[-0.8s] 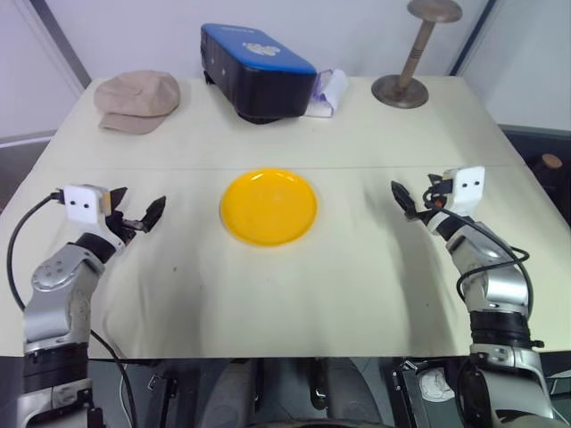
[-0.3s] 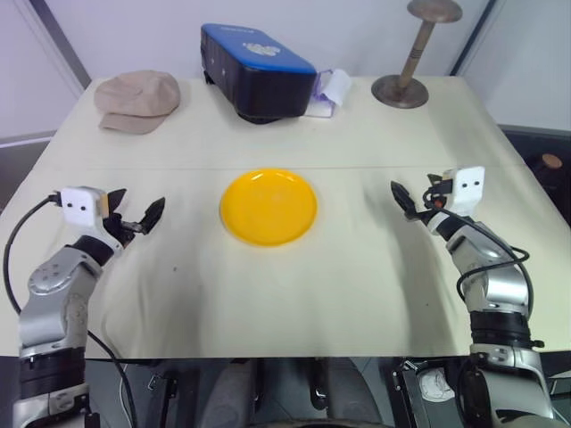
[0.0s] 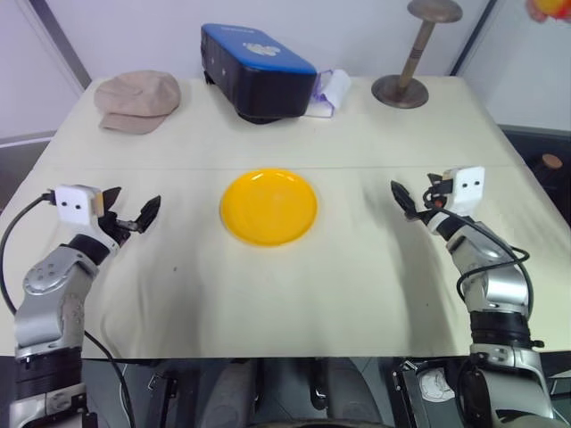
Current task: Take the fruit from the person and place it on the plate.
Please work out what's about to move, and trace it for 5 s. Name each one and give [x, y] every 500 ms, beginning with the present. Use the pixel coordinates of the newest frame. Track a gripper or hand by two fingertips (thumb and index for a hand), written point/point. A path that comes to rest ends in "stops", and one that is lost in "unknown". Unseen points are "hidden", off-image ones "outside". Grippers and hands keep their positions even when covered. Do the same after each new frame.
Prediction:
yellow and red fruit: [553, 2] [552, 2] [493, 3] [434, 4] [357, 26] [341, 42] [330, 56] [338, 76] [352, 86] [366, 89] [373, 99]
left gripper: [121, 187]/[161, 195] [119, 186]/[158, 194] [117, 186]/[157, 194] [116, 185]/[155, 193] [134, 170]/[169, 183] [159, 152]/[188, 172] [180, 147]/[204, 169] [177, 148]/[202, 169] [172, 149]/[197, 169] [166, 147]/[192, 169] [165, 148]/[192, 170]
right gripper: [391, 180]/[427, 174] [391, 178]/[427, 171] [391, 177]/[427, 170] [391, 177]/[427, 169] [388, 175]/[424, 158] [384, 173]/[421, 145] [365, 166]/[396, 129] [356, 131]/[390, 118] [354, 106]/[376, 110] [355, 90]/[362, 103] [357, 83]/[365, 100]
human hand: [569, 11]/[538, 20] [568, 13]/[526, 20] [516, 9]/[465, 20] [464, 5]/[404, 20] [385, 32]/[328, 31] [364, 52]/[313, 48] [351, 66]/[302, 63] [362, 81]/[309, 84] [376, 87]/[321, 97] [391, 89]/[335, 106] [399, 96]/[341, 117]

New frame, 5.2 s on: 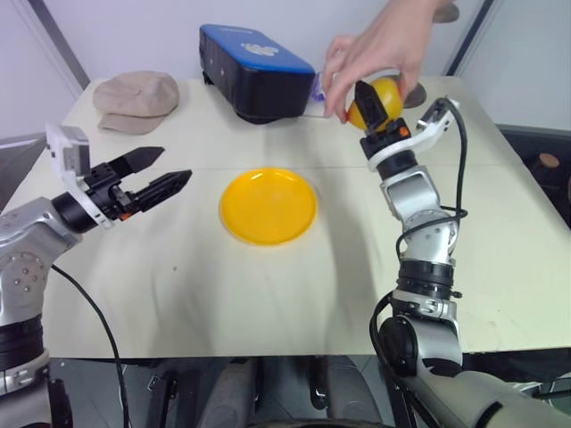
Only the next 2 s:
yellow and red fruit: [376, 103] [368, 111] [334, 141] [300, 172] [281, 195]
left gripper: [165, 149]/[192, 171] [165, 151]/[192, 173] [160, 169]/[189, 189] [155, 186]/[186, 205] [147, 195]/[180, 212]
right gripper: [358, 81]/[366, 100] [344, 94]/[359, 103] [327, 117]/[346, 117] [309, 140]/[333, 130] [329, 153]/[358, 140]
human hand: [402, 100]/[344, 121] [464, 52]/[448, 45] outside outside outside

